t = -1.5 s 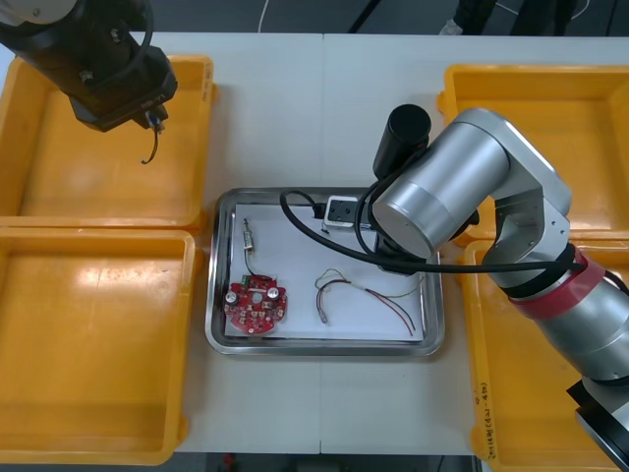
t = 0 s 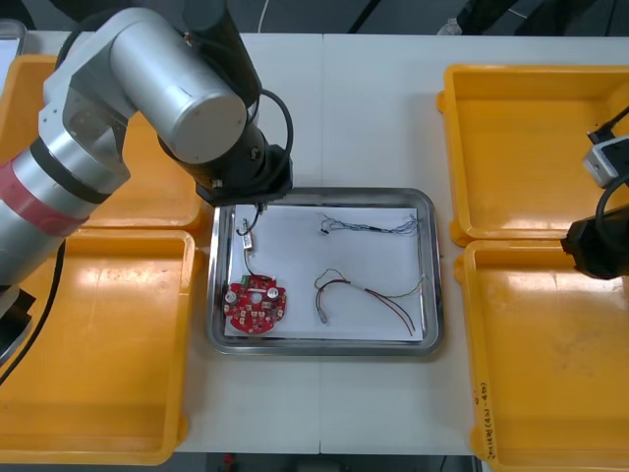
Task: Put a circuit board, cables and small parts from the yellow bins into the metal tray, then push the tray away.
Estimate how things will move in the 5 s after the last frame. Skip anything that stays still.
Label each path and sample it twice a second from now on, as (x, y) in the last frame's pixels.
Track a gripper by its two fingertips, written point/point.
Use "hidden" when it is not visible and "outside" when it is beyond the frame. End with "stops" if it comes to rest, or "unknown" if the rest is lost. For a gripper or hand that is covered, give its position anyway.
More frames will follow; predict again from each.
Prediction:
small blue and silver part with black wire: (255, 211) (258, 223) (260, 235) (261, 244) stops
robot's left gripper: (269, 198)/(259, 200) (275, 224)/(265, 225) (275, 237)/(266, 238) (291, 233)/(261, 236) (294, 229)/(263, 234) (258, 197)/(223, 205) (169, 189)/(133, 198) (88, 216)/(50, 227) (45, 244)/(6, 251) (36, 265)/outside (34, 264)/outside
robot's right gripper: (566, 246)/(604, 234) (565, 279)/(604, 278) (573, 302)/(611, 303) (581, 309)/(619, 312) (584, 311)/(622, 314) (582, 310)/(619, 312) (554, 287)/(587, 284) (486, 259)/(515, 245) (411, 286)/(430, 257) (365, 308)/(374, 272) (343, 341)/(342, 303)

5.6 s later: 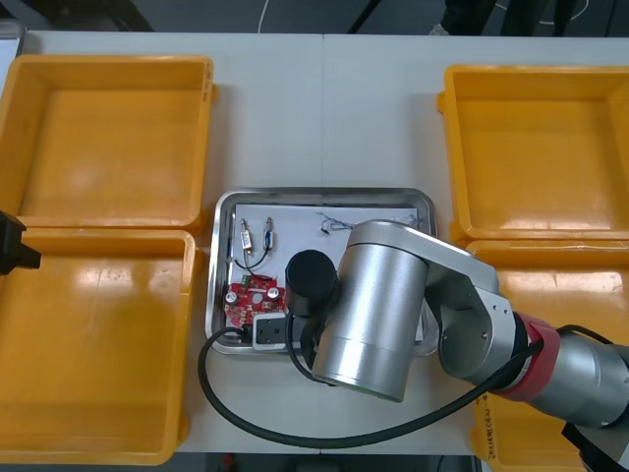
small blue and silver part with black wire: (261, 243) (261, 243) (261, 243) (261, 240) (262, 228) (263, 210) (259, 196) (262, 176) (267, 154) (271, 134) (274, 116)
metal tray: (324, 271) (324, 271) (324, 271) (324, 269) (326, 255) (327, 231) (324, 213) (328, 190) (330, 167) (331, 147) (331, 131)
red circuit board: (255, 305) (255, 305) (255, 305) (255, 302) (257, 288) (259, 268) (257, 253) (262, 230) (266, 206) (268, 184) (270, 164)
small silver part with black wire: (248, 244) (248, 244) (248, 244) (248, 241) (249, 229) (249, 211) (244, 199) (249, 179) (253, 157) (257, 136) (261, 118)
blue and grey wire bundle: (369, 226) (369, 226) (369, 226) (369, 224) (369, 212) (367, 192) (362, 175) (363, 155) (365, 134) (367, 116) (370, 102)
red, black and yellow cable: hidden hidden (366, 298) (366, 296) (367, 282) (368, 259) (365, 239) (368, 215) hidden hidden (371, 154)
robot's right gripper: (333, 357)/(332, 321) (331, 374)/(332, 339) (326, 368)/(326, 334) (326, 352)/(326, 343) (323, 343)/(323, 333) (332, 308)/(332, 299) (328, 290)/(328, 282) (335, 264)/(334, 256) (336, 238)/(335, 230) (341, 213)/(341, 206) (338, 195)/(338, 188)

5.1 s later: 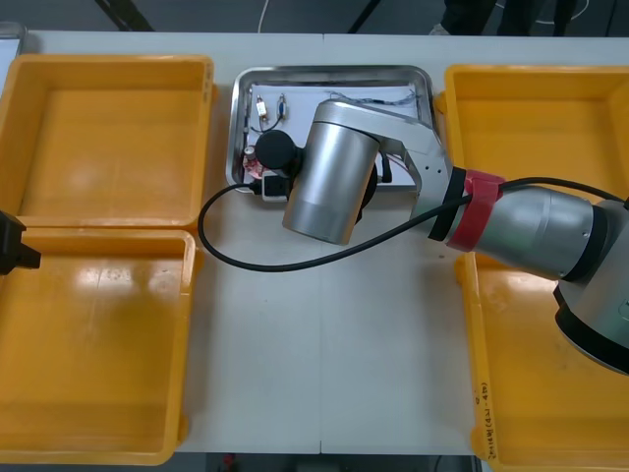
small blue and silver part with black wire: (275, 112) (275, 101) stops
small silver part with black wire: (261, 114) (261, 103) stops
robot's right gripper: (337, 193)/(337, 186) (333, 182)/(333, 175) (334, 191)/(335, 162) (342, 192)/(343, 161) (364, 194)/(372, 160) (396, 173)/(416, 141) (465, 177)/(498, 160) (552, 217)/(588, 208) (595, 261)/outside (601, 277)/outside (599, 277)/outside

